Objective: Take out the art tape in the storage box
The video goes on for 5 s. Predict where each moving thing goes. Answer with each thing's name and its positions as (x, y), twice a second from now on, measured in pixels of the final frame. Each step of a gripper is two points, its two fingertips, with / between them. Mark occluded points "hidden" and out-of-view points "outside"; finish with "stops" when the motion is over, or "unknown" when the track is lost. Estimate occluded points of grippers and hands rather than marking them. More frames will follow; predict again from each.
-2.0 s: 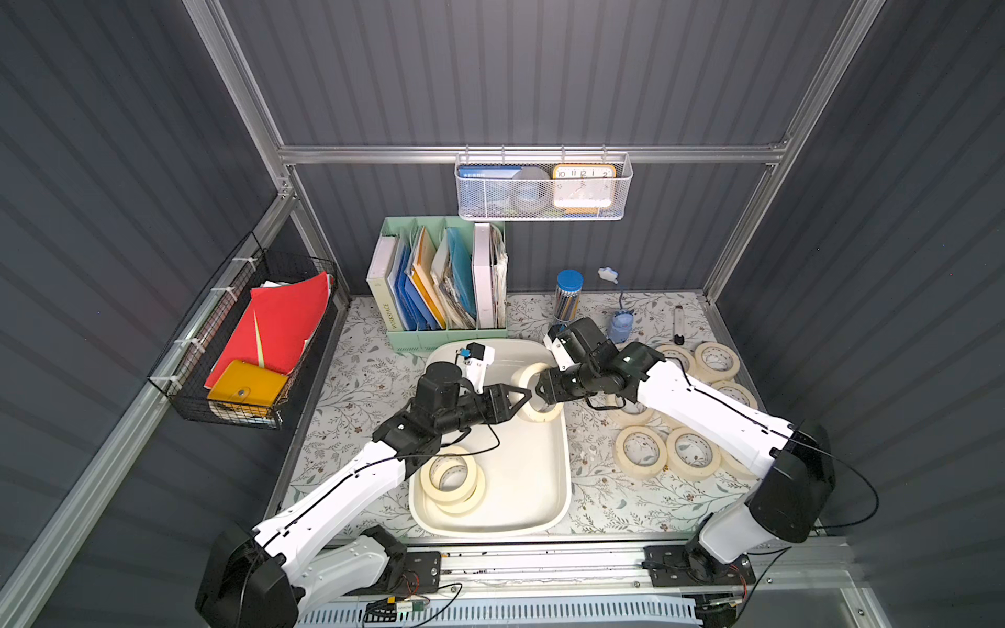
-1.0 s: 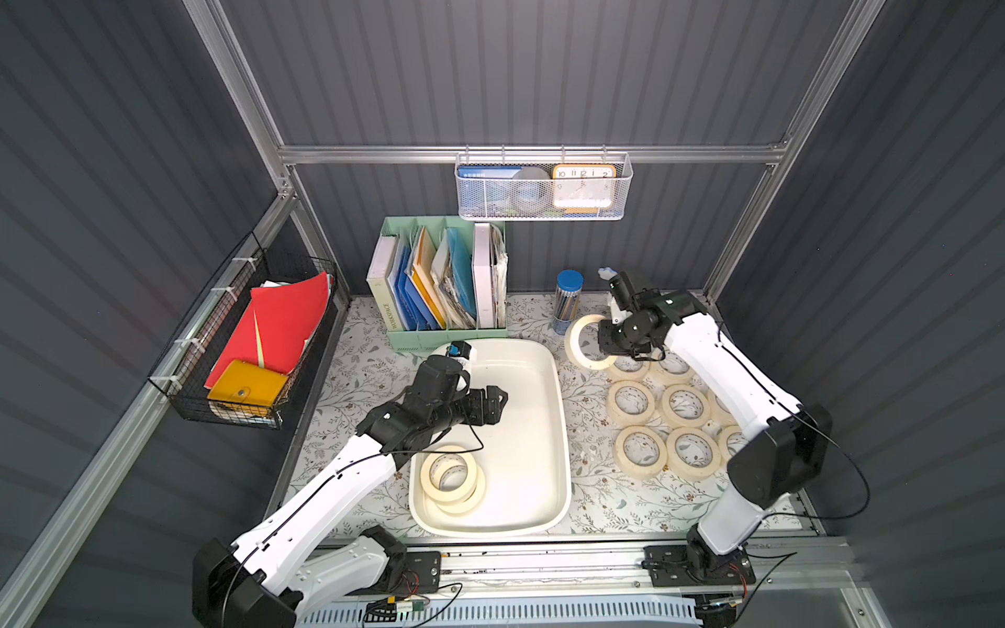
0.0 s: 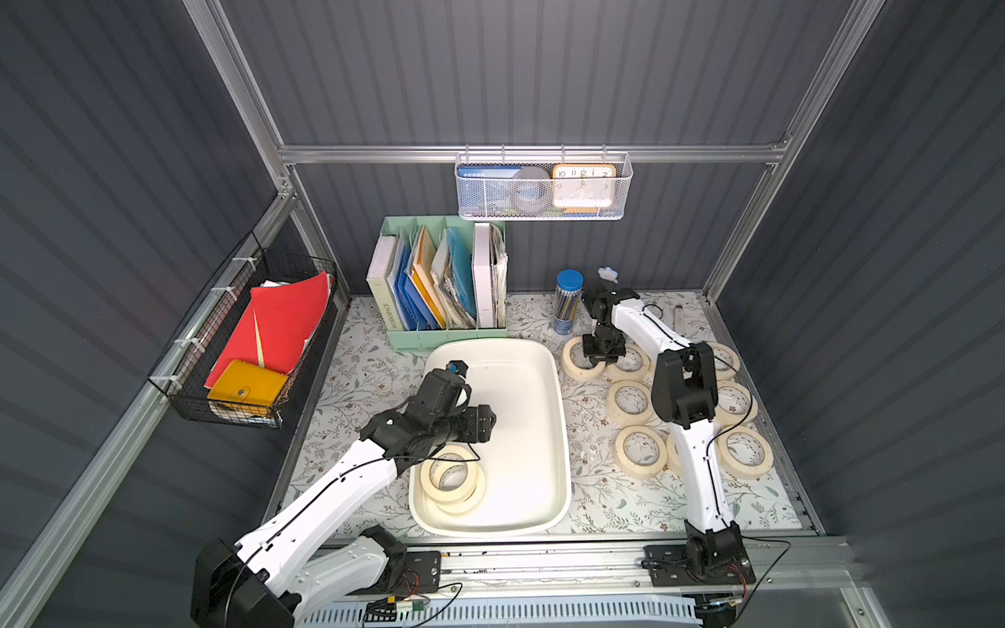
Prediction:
cream masking tape roll: (449, 474) (449, 474) (449, 474) (449, 474) (450, 475) (458, 464) (488, 400) (507, 371) (518, 365) (515, 362) (513, 356)
left gripper: (496, 414)/(490, 432) (498, 414)/(492, 430) (498, 414)/(492, 430) (492, 454)/(487, 471) (483, 466)/(479, 479) (484, 460)/(481, 468) (517, 397)/(513, 403) (524, 367)/(521, 373) (530, 365)/(527, 371) stops
right gripper: (589, 355)/(592, 363) (586, 353)/(590, 363) (584, 350)/(590, 364) (584, 361)/(586, 377) (578, 389)/(581, 406) (579, 388)/(581, 404) (572, 386)/(567, 400) (549, 371)/(548, 384) (532, 347)/(536, 369) (525, 349)/(530, 373) (524, 352)/(528, 365)

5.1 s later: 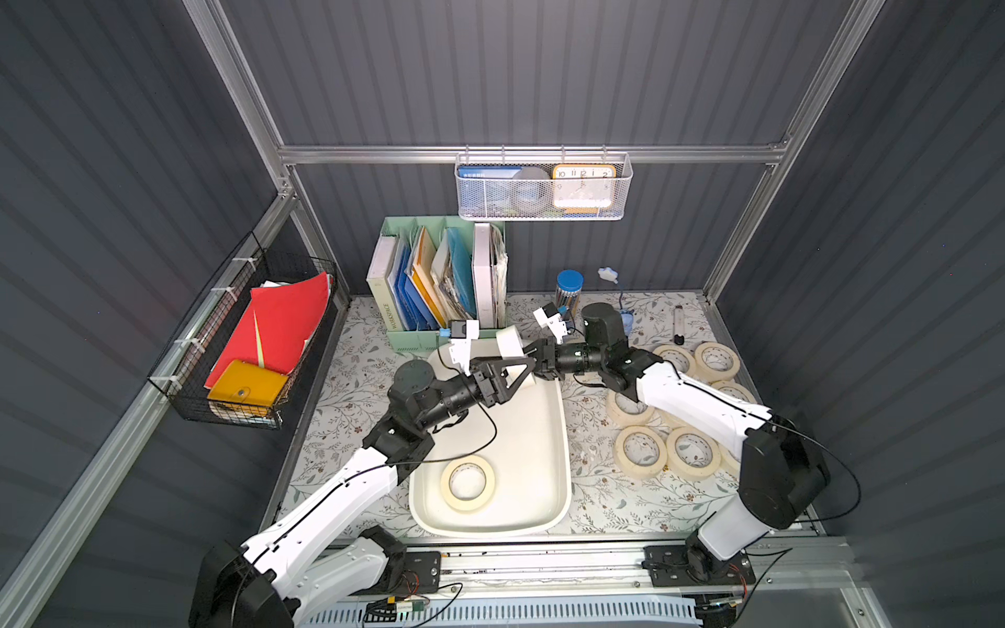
cream masking tape roll: (513, 355) (590, 353) (605, 396) (590, 393) (583, 395) stops
cream masking tape roll: (466, 482) (466, 482) (466, 482) (466, 482) (466, 482) (466, 483) (466, 484) hidden hidden (516, 401) (529, 389)
left gripper: (529, 360)/(528, 372) (515, 378)/(507, 397) (513, 435)/(509, 452) (501, 449)/(495, 464) (496, 452)/(490, 467) (495, 458)/(488, 473) (496, 468)/(488, 480) (506, 463)/(501, 471) (518, 444)/(515, 450) (536, 394)/(533, 400) (541, 386)/(538, 392)
right gripper: (525, 352)/(528, 361) (598, 352)/(601, 360) (611, 388)/(614, 396) (594, 387)/(598, 395) (584, 387)/(590, 396) (587, 377)/(592, 390) (595, 358)/(597, 375) (599, 372)/(598, 389) (596, 383)/(591, 399) (561, 384)/(557, 395) (537, 368)/(543, 392)

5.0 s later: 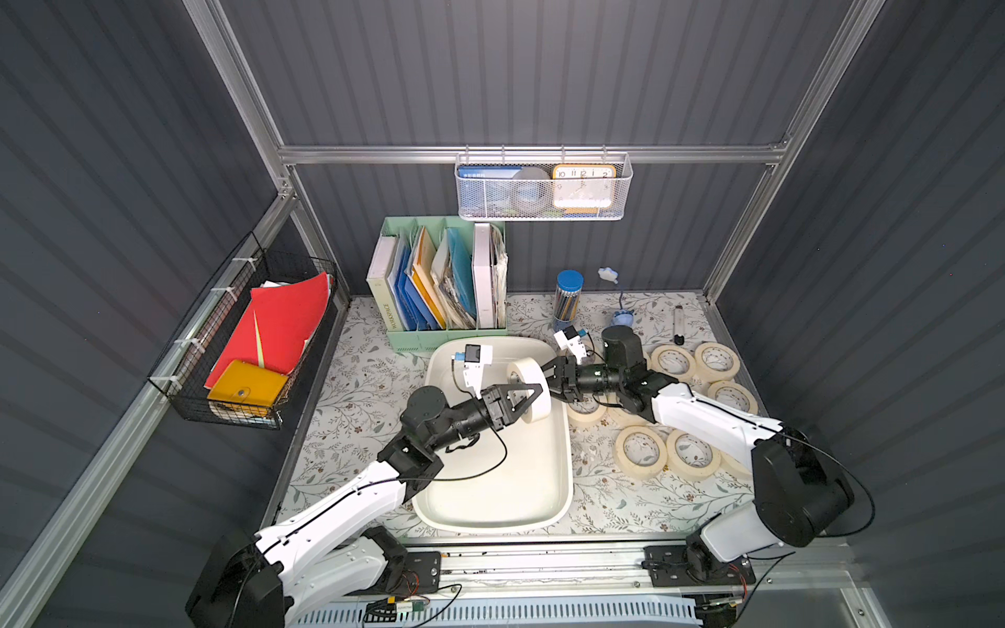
cream masking tape roll: (529, 389) (522, 381) (520, 378) (520, 378) (522, 374) (569, 391) (600, 418) (601, 447) (590, 455) stops
left gripper: (542, 386)/(539, 392) (537, 380)/(533, 386) (534, 377)/(531, 383) (535, 375)/(532, 381) (534, 371)/(533, 379) (513, 369)/(510, 388) (486, 371)/(485, 394) (461, 377)/(467, 400) stops
right gripper: (537, 369)/(543, 392) (532, 363)/(538, 390) (531, 368)/(537, 394) (533, 369)/(539, 394) (534, 368)/(538, 385) (583, 389)/(586, 398) (610, 413)/(614, 421) (603, 438)/(608, 446) (590, 447)/(595, 454) (583, 448)/(588, 457) (589, 437)/(596, 452)

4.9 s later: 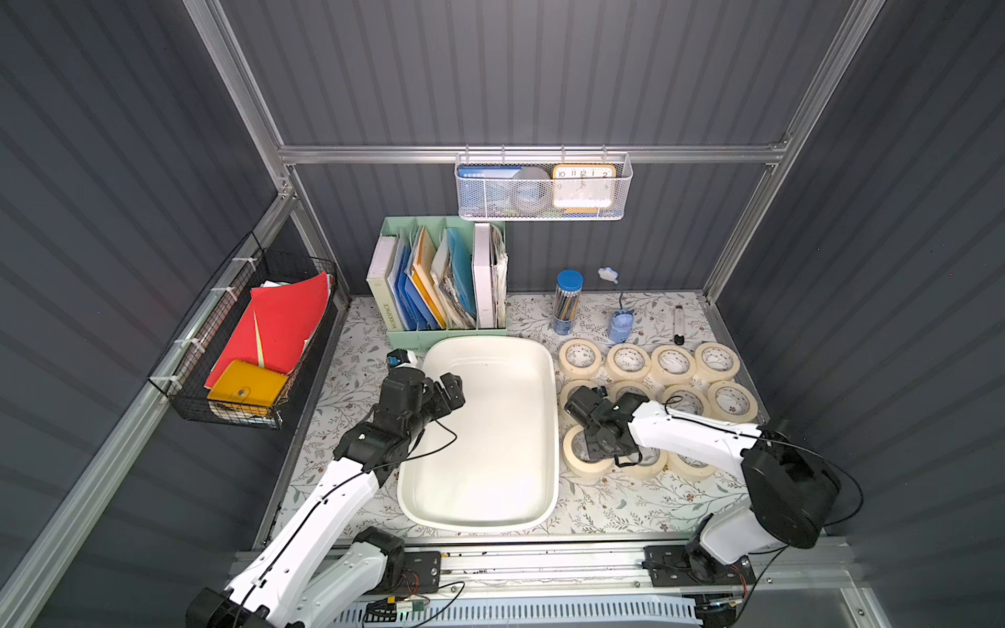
left gripper: (455, 375)/(463, 400) (468, 382)/(471, 407) (465, 386)/(469, 411) (460, 377)/(464, 403) (421, 371)/(429, 396) (414, 360)/(423, 386) stops
right gripper: (587, 443)/(595, 455) (600, 402)/(598, 429) (644, 387)/(638, 413) (659, 382)/(651, 407) (659, 377)/(650, 400) (652, 375)/(644, 398) (647, 372)/(639, 396) stops

